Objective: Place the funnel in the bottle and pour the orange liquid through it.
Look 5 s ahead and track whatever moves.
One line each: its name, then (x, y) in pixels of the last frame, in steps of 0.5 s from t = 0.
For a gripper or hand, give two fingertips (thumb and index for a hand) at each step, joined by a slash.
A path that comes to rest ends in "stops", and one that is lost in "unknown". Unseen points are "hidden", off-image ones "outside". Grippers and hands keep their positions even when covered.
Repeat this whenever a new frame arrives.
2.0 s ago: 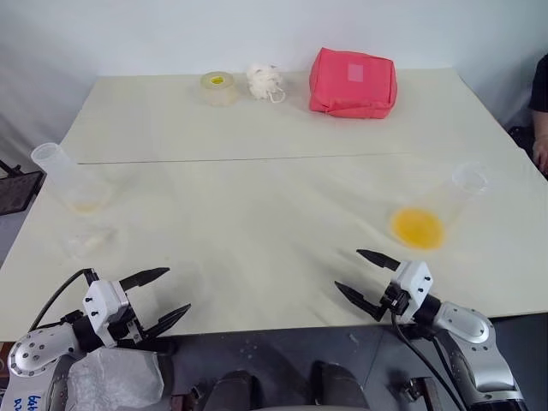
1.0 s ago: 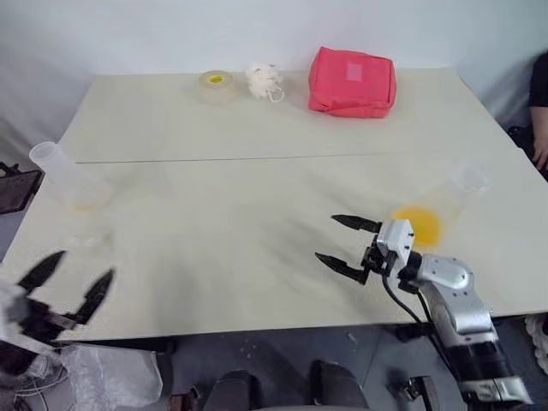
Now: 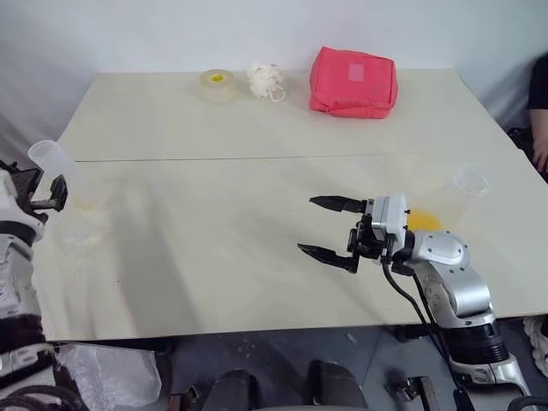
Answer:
small translucent conical flask: (72, 178) (117, 168) (162, 159) (233, 183) (270, 214) (269, 213) (268, 211) (270, 211) (271, 211) (269, 211) (266, 211)
left gripper: (23, 174)/(62, 175) (83, 154)/(115, 160) (143, 135)/(169, 146) (232, 159)/(249, 180) (282, 189)/(288, 218) (274, 190)/(282, 227) (206, 195)/(222, 229) (95, 228)/(130, 247) (22, 245)/(70, 252) (63, 229)/(98, 235) (88, 227)/(93, 229)
right gripper: (309, 199)/(297, 244) (318, 202)/(306, 247) (327, 204)/(316, 249) (343, 208)/(331, 252) (352, 214)/(335, 256) (355, 217)/(337, 259) (353, 215)/(340, 259) (336, 218)/(329, 265) (320, 218)/(318, 269) (321, 216)/(319, 266) (330, 212)/(325, 262)

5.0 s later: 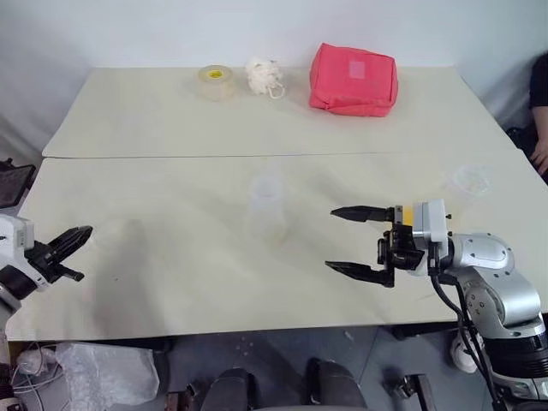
clear plastic funnel: (92, 232) (165, 184) (232, 152) (250, 152) (257, 152) (247, 140) (251, 155) (259, 163) (266, 174) (270, 177) (272, 178)
left gripper: (88, 227)/(93, 229) (161, 185)/(164, 188) (220, 154)/(222, 159) (240, 155)/(240, 160) (247, 154)/(247, 159) (238, 146)/(238, 151) (241, 160)/(241, 165) (249, 165)/(248, 170) (260, 152)/(246, 192) (267, 142)/(249, 190) (252, 145)/(244, 193)
right gripper: (330, 212)/(325, 262) (338, 203)/(328, 252) (341, 202)/(327, 249) (343, 206)/(326, 252) (343, 208)/(326, 253) (342, 203)/(325, 248) (342, 201)/(325, 247) (342, 203)/(325, 247) (344, 205)/(325, 249) (345, 203)/(326, 248) (396, 210)/(362, 239)

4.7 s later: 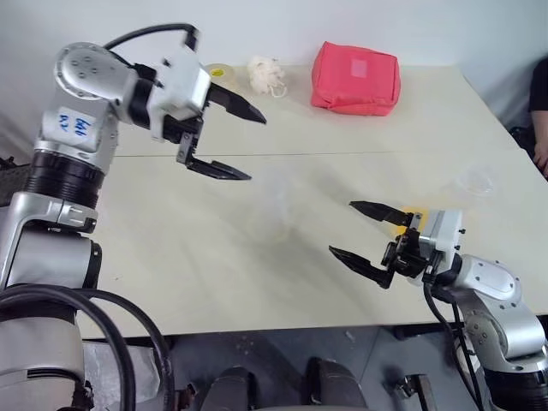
large clear conical flask: (439, 209) (441, 210) (441, 210) (440, 209) (437, 207) (410, 185) (356, 147) (327, 128) (320, 114) (317, 106) (314, 98)
left gripper: (266, 122)/(252, 178) (242, 160)/(239, 203) (227, 190)/(233, 224) (225, 194)/(232, 229) (220, 197)/(229, 232) (213, 194)/(222, 229) (211, 190)/(218, 227) (214, 193)/(219, 230) (214, 195)/(218, 232) (211, 189)/(215, 227) (204, 180)/(210, 219)
right gripper: (349, 203)/(329, 246) (426, 215)/(385, 235) (499, 223)/(439, 223) (499, 199)/(444, 199) (492, 182)/(444, 181) (448, 155)/(407, 162) (360, 118)/(329, 147) (296, 118)/(285, 156) (283, 121)/(278, 155) (275, 122)/(276, 155) (272, 121)/(275, 154)
human hand: (534, 162)/(539, 170) (537, 164)/(542, 171) (536, 165)/(541, 172) (535, 164)/(541, 171) (534, 161)/(539, 169) (531, 158)/(536, 166) (530, 156)/(534, 163) (526, 154)/(530, 161) (523, 154)/(528, 163) (523, 155)/(530, 165) (523, 155)/(533, 168)

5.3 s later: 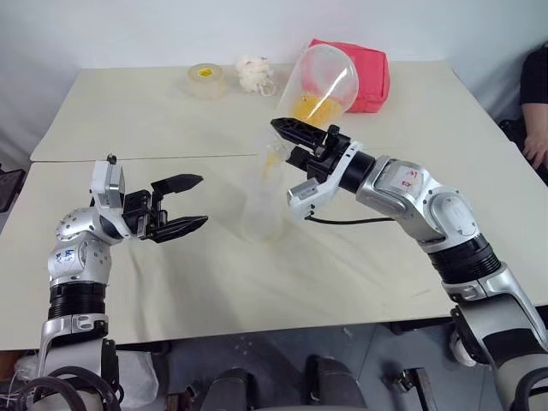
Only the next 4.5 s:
large clear conical flask: (313, 96) (313, 94) (311, 91) (306, 88) (303, 90) (306, 94) (308, 98) (356, 125) (387, 168) (391, 174)
left gripper: (203, 178)/(208, 218) (203, 178)/(208, 218) (204, 177)/(208, 217) (204, 175)/(209, 214) (205, 173)/(210, 212) (208, 172)/(212, 210) (210, 171)/(214, 209) (207, 172)/(215, 204) (203, 177)/(213, 203) (202, 182)/(211, 208)
right gripper: (271, 122)/(275, 154) (271, 124)/(276, 155) (268, 123)/(275, 152) (264, 123)/(272, 150) (262, 127)/(270, 153) (265, 124)/(272, 153) (269, 122)/(274, 154) (358, 99)/(331, 121) (423, 138)/(383, 137) (432, 139)/(383, 142)

